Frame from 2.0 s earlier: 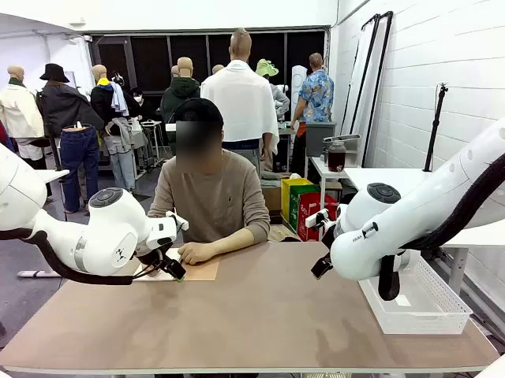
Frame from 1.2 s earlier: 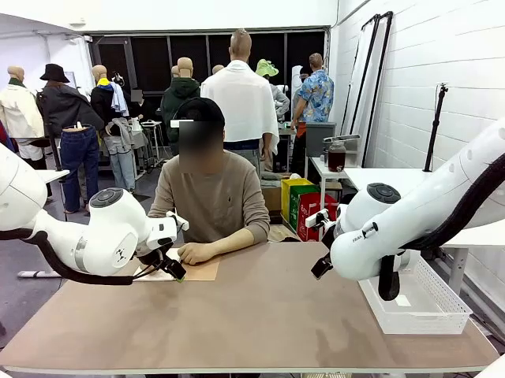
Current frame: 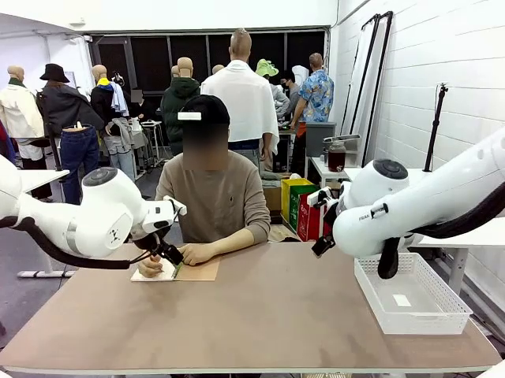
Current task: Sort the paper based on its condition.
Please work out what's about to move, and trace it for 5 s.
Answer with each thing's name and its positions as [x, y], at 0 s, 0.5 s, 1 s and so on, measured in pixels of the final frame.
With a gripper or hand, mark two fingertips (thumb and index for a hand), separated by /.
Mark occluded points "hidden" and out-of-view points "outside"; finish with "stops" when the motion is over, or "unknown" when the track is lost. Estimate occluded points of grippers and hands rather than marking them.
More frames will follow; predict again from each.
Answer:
hand on the right: [178, 251]/[179, 260] [177, 251]/[177, 259] [177, 251]/[177, 258] [178, 250]/[178, 258] [178, 252]/[172, 268] stops
robot's left gripper: [179, 268]/[158, 256] [175, 243]/[153, 230] [170, 229]/[147, 217] [170, 222]/[150, 211] [165, 213]/[147, 202] [161, 206]/[143, 196] stops
robot's right gripper: [338, 241]/[317, 255] [334, 217]/[313, 231] [336, 206]/[315, 221] [334, 200]/[315, 214] [337, 187]/[320, 200] stops

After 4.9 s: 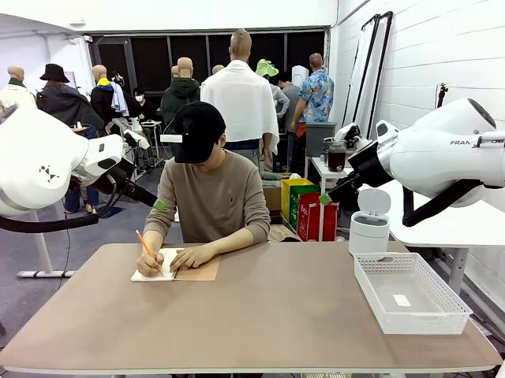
orange pencil: [150, 253] [148, 254] [145, 253] [144, 253] [143, 253] [141, 253] [141, 252] [140, 252] [140, 252] [137, 253] [136, 252]
hand on the left: [161, 266]/[159, 272] [159, 266]/[158, 272] [157, 266]/[155, 272] [155, 266]/[154, 272] [154, 266]/[151, 272] [151, 266]/[150, 272] [151, 266]/[149, 272] [150, 266]/[148, 272] stops

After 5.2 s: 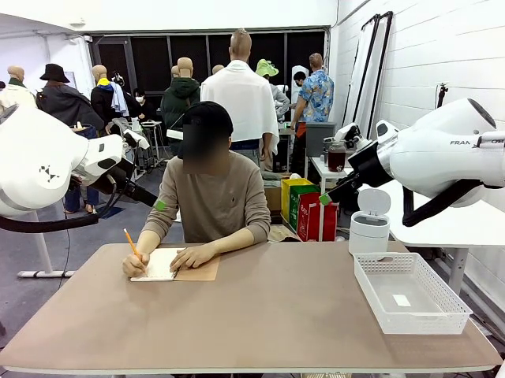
orange pencil: [136, 252] [133, 252] [133, 252] [131, 252] [129, 252] [128, 251] [134, 249] [169, 250] [221, 259] [232, 269] [232, 269]
hand on the left: [146, 267]/[144, 272] [143, 266]/[140, 272] [142, 266]/[140, 272] [140, 266]/[137, 272] [137, 267]/[134, 272] [136, 266]/[133, 272] [138, 259]/[132, 266] [146, 253]/[137, 262] [156, 263]/[147, 271] [152, 262]/[145, 265] [156, 265]/[160, 277]
hand on the right: [177, 250]/[170, 270] [177, 250]/[170, 270] [177, 250]/[170, 270] [177, 250]/[170, 270] [177, 250]/[170, 270] [177, 250]/[170, 270] [177, 247]/[173, 265] [190, 244]/[191, 257] [218, 253]/[223, 258] [229, 262]/[236, 263] [185, 266]/[187, 275]

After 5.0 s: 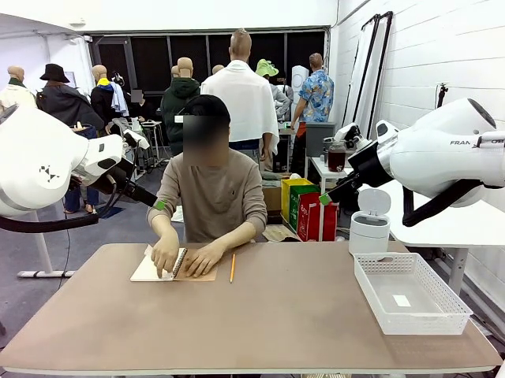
white sheet of paper: [164, 258] [167, 256] [171, 253] [184, 238] [200, 220] [198, 228] [198, 227] [197, 228] [200, 220] [221, 223] [246, 228]
hand on the left: [156, 265]/[160, 277] [165, 263]/[163, 276] [179, 252]/[180, 260] [194, 230]/[198, 238] [208, 204]/[214, 211] [190, 213]/[193, 217] [193, 219]/[196, 224] [191, 220]/[194, 225] [184, 216]/[190, 223] [189, 223]/[192, 230] [197, 234]/[196, 240]
hand on the right: [185, 266]/[187, 275] [181, 269]/[183, 276] [181, 270]/[183, 276] [181, 270]/[183, 276] [181, 271]/[183, 276] [194, 235]/[192, 244] [209, 228]/[203, 235] [207, 229]/[202, 236] [216, 223]/[212, 229] [234, 224]/[229, 230] [254, 227]/[247, 232]

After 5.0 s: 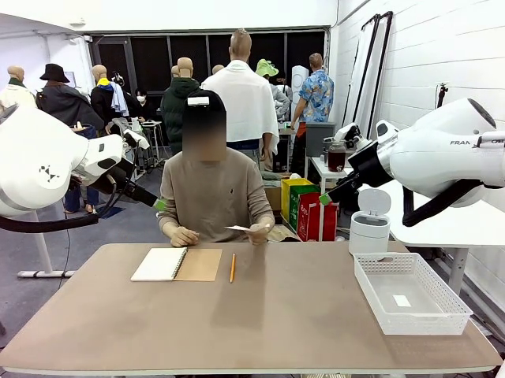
white sheet of paper: [246, 228] [263, 230] [267, 228] [269, 229] stops
hand on the right: [254, 227]/[247, 232] [264, 229]/[259, 235] [266, 228]/[261, 235] stops
robot's right gripper: [338, 187]/[322, 199] [338, 187]/[322, 199] [338, 187]/[322, 199] [347, 200]/[326, 202] [347, 223]/[325, 214] [349, 223]/[326, 215] [338, 227]/[318, 207] [323, 235]/[309, 209] [318, 241]/[304, 215] [314, 242]/[301, 215] [299, 241]/[287, 214]

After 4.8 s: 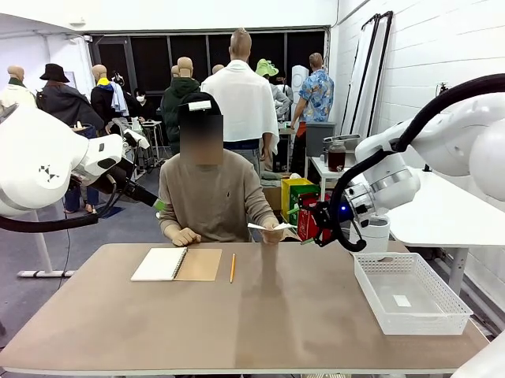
white sheet of paper: [272, 227] [271, 227] [273, 228] [274, 228] [274, 228] [275, 226] [290, 227] [337, 237] [358, 241] [358, 242] [381, 255]
orange pencil: [232, 269] [232, 269] [232, 269] [232, 269] [232, 269] [232, 269] [232, 269] [225, 264] [192, 242] [156, 244] [150, 254]
hand on the left: [200, 236]/[193, 240] [200, 236]/[193, 240] [200, 236]/[193, 240] [200, 236]/[193, 240] [200, 236]/[193, 240] [200, 236]/[193, 240] [200, 236]/[193, 240] [200, 236]/[194, 240] [191, 236]/[187, 243] [159, 249]/[159, 255] [163, 265]/[163, 272]
hand on the right: [270, 228]/[264, 234] [269, 228]/[264, 233] [271, 229]/[265, 234] [271, 229]/[265, 235] [271, 229]/[265, 235] [271, 229]/[266, 236] [248, 245]/[250, 257] [227, 252]/[232, 261] [199, 236]/[198, 246] [178, 248]/[175, 261] [176, 250]/[170, 270]
robot's right gripper: [302, 242]/[290, 215] [295, 240]/[286, 212] [288, 234]/[284, 217] [291, 234]/[288, 221] [289, 232]/[288, 228] [289, 227]/[289, 227] [303, 216]/[303, 215] [346, 225]/[346, 225] [359, 231]/[358, 231] [364, 230]/[363, 230] [391, 242]/[391, 242]

